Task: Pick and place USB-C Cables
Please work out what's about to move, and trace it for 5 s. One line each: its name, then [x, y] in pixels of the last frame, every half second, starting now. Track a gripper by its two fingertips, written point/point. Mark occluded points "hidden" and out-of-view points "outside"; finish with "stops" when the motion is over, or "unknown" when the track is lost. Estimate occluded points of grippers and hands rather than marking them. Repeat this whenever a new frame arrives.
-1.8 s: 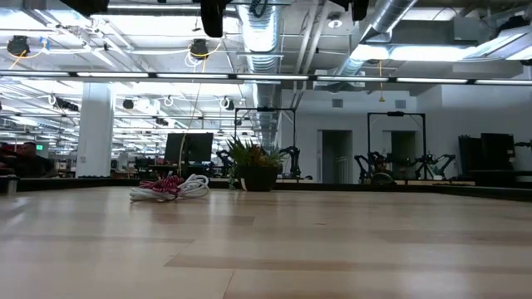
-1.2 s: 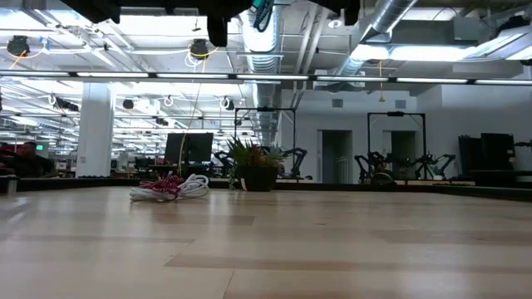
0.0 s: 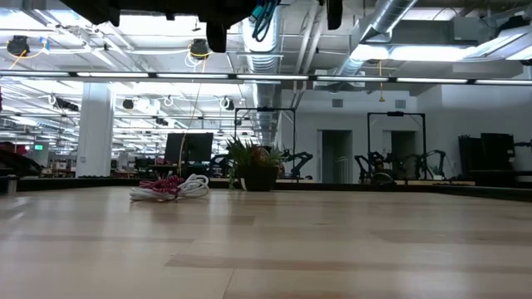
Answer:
teal coiled cable: [264, 15] [263, 17] [273, 25] [354, 41] hidden hidden hidden hidden hidden hidden hidden
robot's left gripper: outside [280, 5]/[281, 3] [276, 31]/[282, 9] [269, 58]/[277, 33] [268, 62]/[277, 36] [265, 69]/[275, 44] [259, 80]/[270, 58] [257, 83]/[269, 62] stops
robot's right gripper: outside outside [274, 3]/[274, 3] [333, 28]/[333, 28] [432, 9]/[431, 10] outside outside outside outside outside outside

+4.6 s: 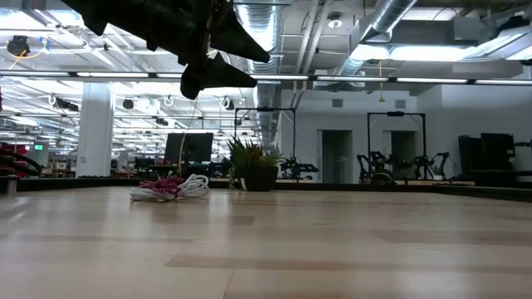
robot's left gripper: [257, 84]/[268, 63] [257, 84]/[268, 63] [257, 84]/[268, 63] [257, 84]/[268, 63] [257, 84]/[268, 63] [257, 84]/[268, 63] [257, 85]/[268, 64] [225, 115]/[234, 103] [178, 163]/[176, 164] [156, 171]/[135, 178] [162, 189]/[136, 198]

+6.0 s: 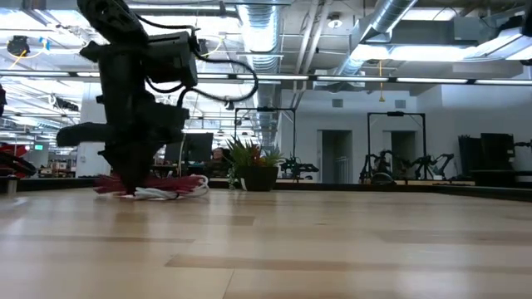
red coiled cable: [147, 185] [193, 97] hidden hidden hidden hidden hidden hidden hidden [268, 3] [301, 7]
robot's left gripper: [140, 194]/[139, 194] [191, 110]/[190, 110] outside outside outside outside outside outside outside outside outside
robot's right gripper: outside outside/[463, 12] outside outside outside outside outside outside outside outside outside

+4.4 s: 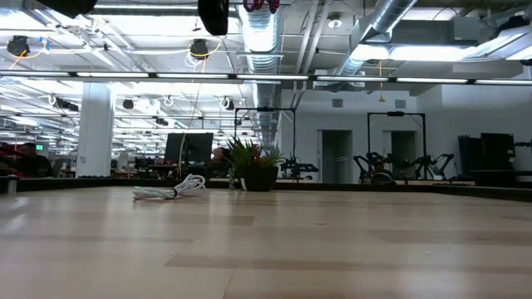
red coiled cable: [261, 2] [294, 7] [467, 18] hidden hidden hidden hidden hidden hidden hidden hidden
robot's left gripper: outside outside [285, 7]/outside [283, 19]/outside [281, 26]/outside [279, 33]/outside [278, 37]/outside [245, 118]/[260, 99] [200, 168]/[218, 166] [181, 165]/[198, 170] [165, 192]/[182, 194]

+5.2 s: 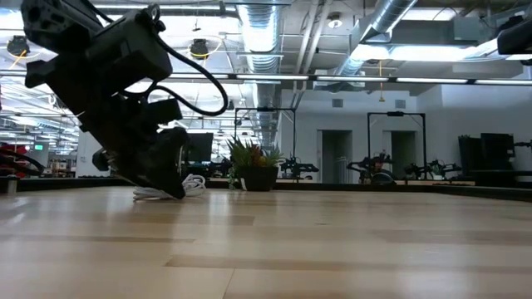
white coiled cable: [171, 189] [177, 189] [198, 155] [227, 43] hidden hidden hidden hidden [255, 8] [445, 23] hidden
robot's left gripper: [164, 199]/[178, 202] [178, 199]/[180, 200] [206, 162]/[207, 162] [242, 63]/[243, 63] outside outside outside outside outside [241, 29]/outside [242, 42]/[255, 3]
robot's right gripper: outside outside outside outside outside outside outside outside outside outside/[435, 4] outside

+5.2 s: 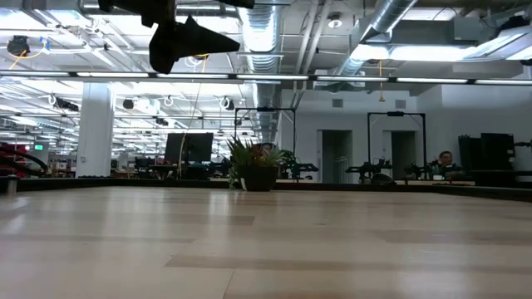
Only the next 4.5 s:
robot's left gripper: [240, 46]/[254, 9] [239, 49]/[253, 13] [239, 49]/[253, 13] [238, 41]/[251, 3] outside outside [115, 0]/outside outside [69, 24]/outside [89, 49]/[33, 4]
robot's right gripper: outside outside outside outside outside outside outside outside [470, 32]/[431, 60] [475, 88]/[438, 110]

